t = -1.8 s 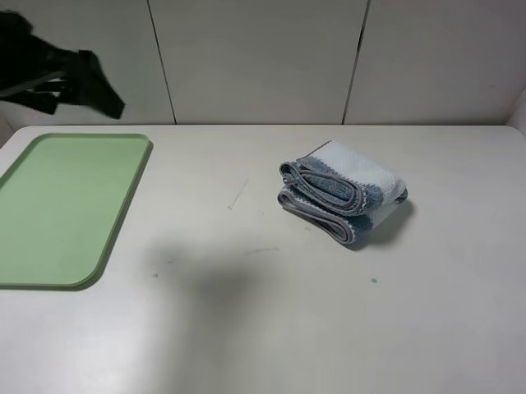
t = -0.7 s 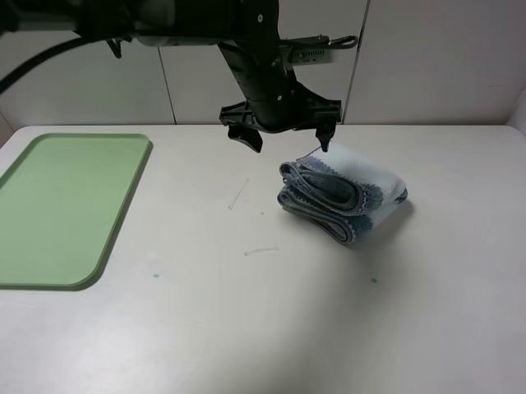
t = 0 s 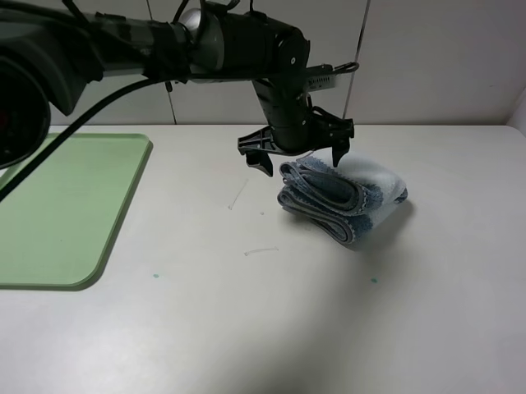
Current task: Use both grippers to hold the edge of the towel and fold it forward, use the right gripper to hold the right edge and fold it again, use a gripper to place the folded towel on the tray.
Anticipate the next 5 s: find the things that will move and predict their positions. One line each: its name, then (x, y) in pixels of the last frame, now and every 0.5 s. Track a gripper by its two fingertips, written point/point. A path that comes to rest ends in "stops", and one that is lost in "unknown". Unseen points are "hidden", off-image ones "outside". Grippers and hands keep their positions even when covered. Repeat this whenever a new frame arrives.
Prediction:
folded blue and white towel: (343, 192) (343, 192) (344, 193) (346, 194) (344, 197) (327, 210) (321, 217) (319, 222) (325, 224) (331, 224) (335, 222)
black robot gripper: (271, 176)/(335, 167) (276, 195)/(338, 181) (284, 207)/(339, 191) (294, 210)/(334, 196) (307, 205)/(318, 202) (289, 203)/(300, 203) (284, 207)/(295, 209) (271, 211)/(301, 214) (256, 218)/(319, 216) (266, 223)/(326, 215) (280, 226)/(331, 212)

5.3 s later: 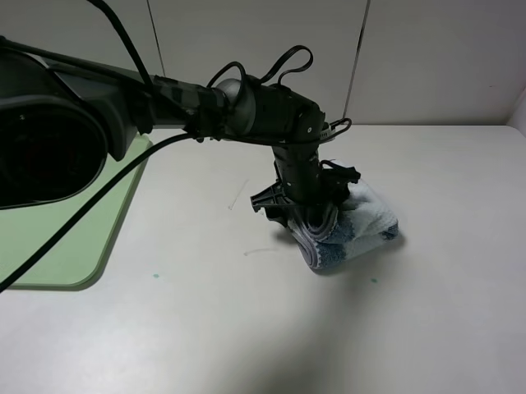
folded blue and white towel: (337, 222) (341, 222) (285, 213) (212, 202) (141, 187) (95, 171) (83, 177) (73, 183) (68, 186) stops
black robot gripper: (288, 228)/(334, 210) (306, 219)/(323, 213) (258, 186)/(273, 189) (191, 167)/(210, 172) (115, 158)/(140, 168) (60, 146)/(91, 156) (38, 158)/(83, 162) (18, 171)/(77, 168) (0, 165)/(63, 162) (0, 144)/(40, 140) outside

